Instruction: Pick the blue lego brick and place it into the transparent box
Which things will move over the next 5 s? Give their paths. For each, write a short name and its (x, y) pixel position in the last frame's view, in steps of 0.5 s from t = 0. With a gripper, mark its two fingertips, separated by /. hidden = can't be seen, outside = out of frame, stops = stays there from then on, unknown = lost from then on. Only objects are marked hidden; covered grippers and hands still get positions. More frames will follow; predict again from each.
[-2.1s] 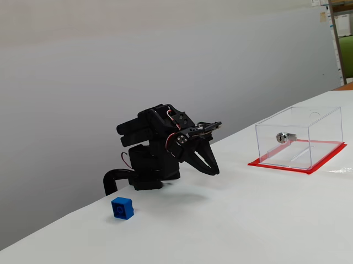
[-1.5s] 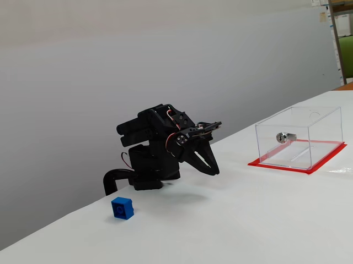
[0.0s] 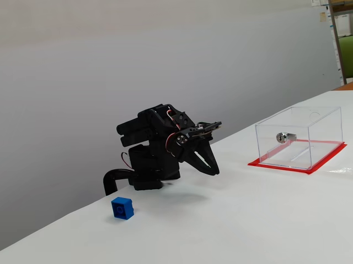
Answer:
black gripper: (214, 175)/(218, 173) (214, 175)/(218, 173) (214, 175)/(218, 173) (214, 175)/(218, 173) (215, 174)/(219, 173) (220, 169)/(223, 167) (229, 151)/(232, 149) (237, 133)/(241, 131) (232, 127)/(237, 126) (209, 133)/(214, 133) (176, 147)/(181, 146)

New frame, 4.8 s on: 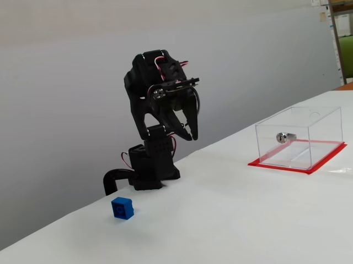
black gripper: (191, 140)/(196, 139) (154, 157)/(158, 157) (129, 166)/(136, 168) (99, 180)/(118, 183) (105, 188)/(127, 191) (110, 194)/(133, 197) (109, 196)/(133, 198) (109, 197)/(132, 199) (107, 199)/(130, 201) (106, 203)/(130, 204) (106, 205)/(130, 206)

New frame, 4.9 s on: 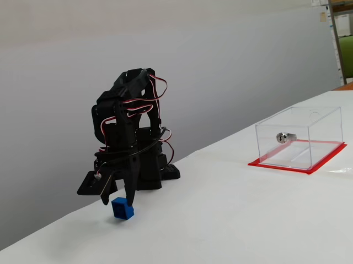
blue lego brick: (122, 208) (122, 208) (122, 208) (122, 208) (126, 208) (127, 204) (129, 187) (149, 137) (184, 91) (222, 68) (250, 64)
black gripper: (106, 205)/(130, 206) (106, 206)/(130, 208) (109, 207)/(132, 208) (109, 207)/(132, 208) (116, 208)/(133, 208) (115, 204)/(133, 203) (117, 188)/(137, 184) (137, 139)/(159, 129) (173, 92)/(192, 82) (215, 68)/(226, 59) (247, 62)/(253, 56)

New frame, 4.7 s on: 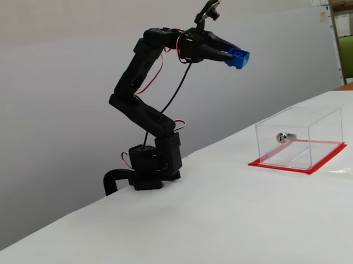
blue lego brick: (237, 58) (259, 67) (281, 76) (292, 93) (296, 115) (300, 136) (302, 138) (304, 140) stops
black gripper: (232, 58)/(240, 50) (256, 66)/(262, 61) (281, 73)/(284, 71) (292, 78)/(293, 76) (295, 79)/(295, 78) (297, 81)/(297, 80) (284, 72)/(284, 71) (271, 63)/(272, 62) (250, 69)/(252, 68) (223, 102)/(225, 101) (218, 151)/(221, 150)

